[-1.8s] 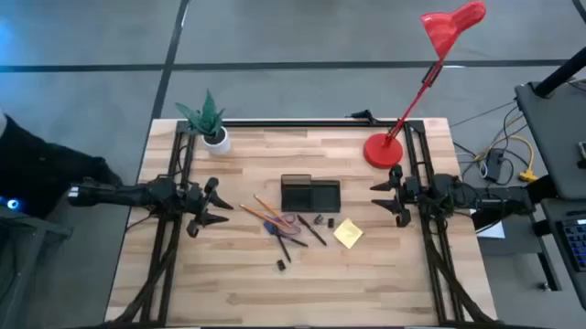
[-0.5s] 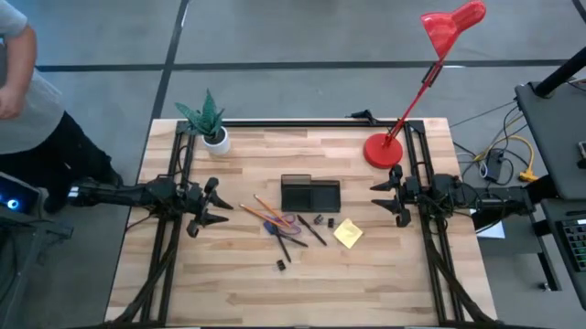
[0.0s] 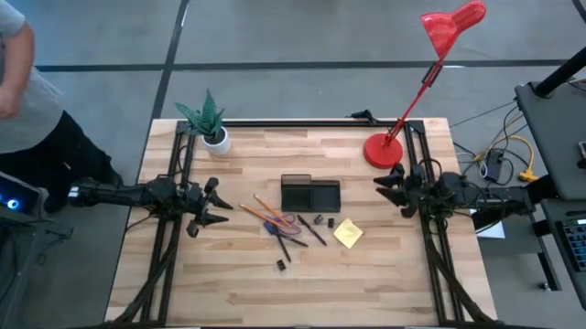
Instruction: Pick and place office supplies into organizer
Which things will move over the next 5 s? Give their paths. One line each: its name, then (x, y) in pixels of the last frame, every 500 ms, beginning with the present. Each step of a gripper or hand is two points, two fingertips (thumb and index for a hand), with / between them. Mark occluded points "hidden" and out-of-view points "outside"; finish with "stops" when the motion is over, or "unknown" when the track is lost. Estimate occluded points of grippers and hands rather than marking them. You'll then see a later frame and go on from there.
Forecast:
human hand: (1, 107)/(3, 117) (1, 106)/(3, 116) (1, 105)/(2, 117) (6, 101)/(3, 114) (21, 88)/(8, 103) (10, 101)/(6, 113) (2, 111)/(5, 122) outside outside outside outside
robot's left gripper: (233, 211)/(229, 220) (233, 207)/(230, 217) (201, 170)/(193, 178) (183, 163)/(174, 171) (192, 152)/(186, 159) (218, 159)/(217, 161) (235, 177)/(235, 177) (244, 185)/(244, 186) (252, 195)/(252, 200) (243, 201)/(243, 206) (228, 201)/(229, 206)
robot's right gripper: (375, 188)/(373, 180) (381, 165)/(377, 161) (366, 165)/(363, 163) (332, 165)/(334, 163) (325, 175)/(327, 173) (331, 185)/(336, 180) (346, 201)/(351, 195) (358, 224)/(363, 216) (358, 256)/(361, 246) (327, 253)/(330, 243) (321, 242)/(320, 230)

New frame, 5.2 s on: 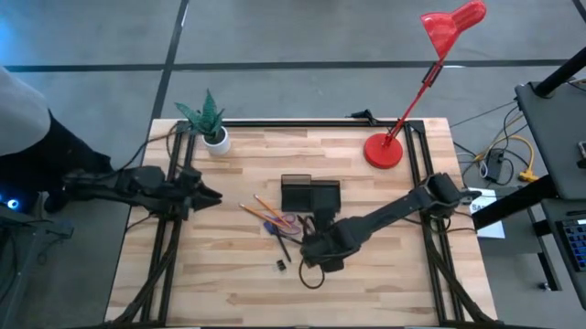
human hand: outside outside outside outside outside outside outside outside (12, 107)/(17, 116) (25, 65)/(30, 73) (18, 63)/(24, 71)
robot's right gripper: (320, 240)/(318, 229) (320, 225)/(317, 215) (323, 226)/(320, 216) (319, 223)/(318, 220) (323, 222)/(322, 221) (311, 220)/(311, 220) (293, 201)/(293, 201) (289, 202)/(289, 202) (294, 199)/(294, 199) (289, 206)/(295, 201) (328, 230)/(335, 222)

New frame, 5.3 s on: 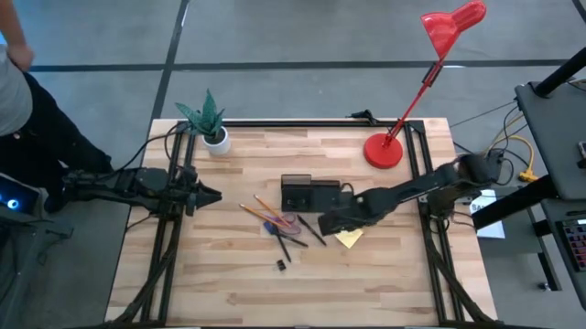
human hand: (14, 62)/(21, 70) (12, 67)/(20, 76) (11, 71)/(18, 81) (7, 101)/(14, 109) (2, 110)/(8, 117) (6, 109)/(6, 119) outside outside outside outside outside
robot's right gripper: (331, 227)/(340, 225) (332, 222)/(341, 222) (327, 220)/(335, 219) (329, 220)/(334, 220) (328, 220)/(334, 220) (328, 220)/(332, 219) (330, 221)/(331, 221) (317, 221)/(317, 221) (299, 201)/(299, 201) (286, 202)/(286, 202) (288, 196)/(288, 196)

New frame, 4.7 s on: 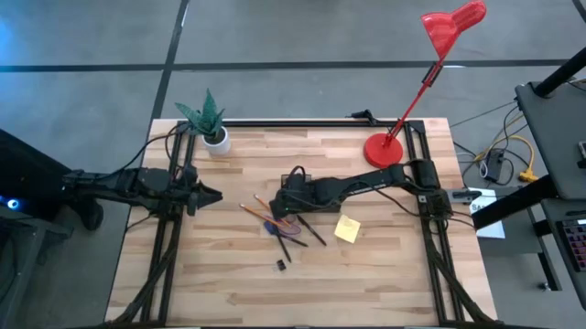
black pen: (311, 229) (311, 229) (311, 229) (311, 229) (311, 229) (311, 229) (313, 227) (312, 227) hidden (280, 167) hidden
black pen: (289, 239) (289, 239) (289, 239) (289, 239) (289, 239) (289, 239) (289, 239) (289, 239) (276, 259) stops
purple-handled scissors: (280, 222) (280, 222) (280, 222) (280, 222) (280, 222) (280, 222) (280, 222) (280, 222) (268, 228) stops
robot's right gripper: (288, 200)/(289, 200) (287, 196)/(288, 196) (282, 200)/(285, 200) (297, 237)/(302, 228) (305, 235)/(312, 229) (303, 226)/(310, 220) (305, 222)/(310, 218) (304, 224)/(305, 224) (273, 226)/(274, 226) (279, 161)/(280, 160) (293, 161)/(294, 161)

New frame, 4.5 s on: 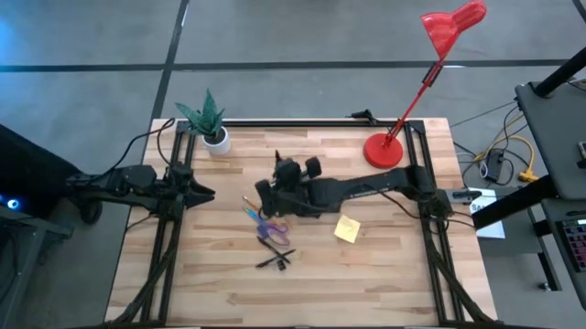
black pen: (280, 167) hidden hidden (291, 182) stops
robot's right gripper: (279, 161)/(280, 160) (293, 161)/(294, 161) (291, 174)/(296, 171) (270, 210)/(276, 201) (276, 249)/(278, 238) (284, 259)/(282, 248) (282, 261)/(280, 252) (270, 263)/(268, 253) (274, 262)/(272, 254) (276, 265)/(273, 258) (276, 264)/(274, 259)

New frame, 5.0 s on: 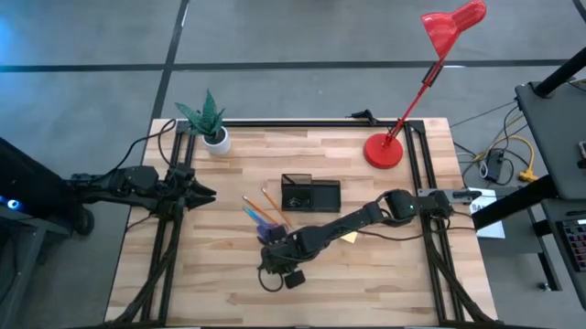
black pen: hidden hidden (272, 184) (293, 168) (289, 156) (289, 157) (293, 167) (295, 178) (294, 186) stops
robot's right gripper: (276, 264)/(274, 259) (271, 257)/(271, 256) (251, 201)/(253, 200) (296, 167)/(298, 167) (291, 150)/(293, 150) (286, 159)/(288, 159) (292, 166)/(294, 166) (294, 174)/(296, 173) (291, 180)/(296, 177) (281, 240)/(284, 234) (287, 223)/(289, 221)

